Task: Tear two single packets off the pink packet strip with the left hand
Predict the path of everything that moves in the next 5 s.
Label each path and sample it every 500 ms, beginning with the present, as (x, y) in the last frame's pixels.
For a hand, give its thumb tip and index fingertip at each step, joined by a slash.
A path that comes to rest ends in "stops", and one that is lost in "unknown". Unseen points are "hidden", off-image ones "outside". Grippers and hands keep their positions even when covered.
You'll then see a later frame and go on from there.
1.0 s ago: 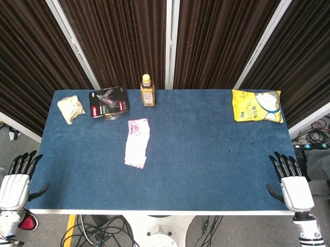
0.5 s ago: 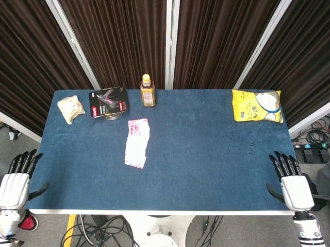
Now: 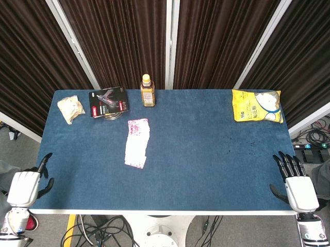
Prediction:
pink patterned packet: (136, 161) (136, 161) (135, 161) (135, 161) (130, 164) (119, 166) (112, 165) stops
pink patterned packet: (135, 156) (135, 156) (135, 156) (135, 156) (135, 156) (135, 156) (135, 156) (135, 156) (135, 156) (137, 160) (143, 167)
left robot hand: (53, 179)/(52, 153) (85, 177)/(92, 158) (114, 178)/(126, 162) (122, 175)/(133, 160) (120, 177)/(131, 162) (107, 178)/(117, 163) (89, 168)/(97, 153) (112, 174)/(124, 156) (120, 171)/(132, 156) (126, 175)/(137, 161) (135, 186)/(147, 172)
right robot hand: (271, 185)/(274, 155) (273, 182)/(277, 153) (276, 181)/(282, 151) (280, 181)/(286, 151) (280, 181)/(286, 152) (277, 181)/(283, 152) (277, 181)/(282, 151) (278, 181)/(285, 152) (282, 180)/(288, 151) stops

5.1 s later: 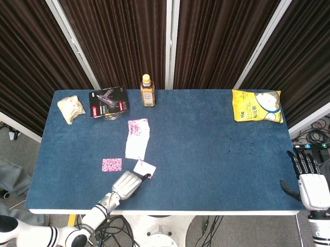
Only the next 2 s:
pink patterned packet: (145, 169) (145, 169) (148, 174) (152, 179) (153, 181)
left robot hand: (137, 189)/(150, 175) (135, 183)/(147, 167) (135, 188)/(147, 174) (135, 189)/(149, 173) (105, 177)/(112, 157)

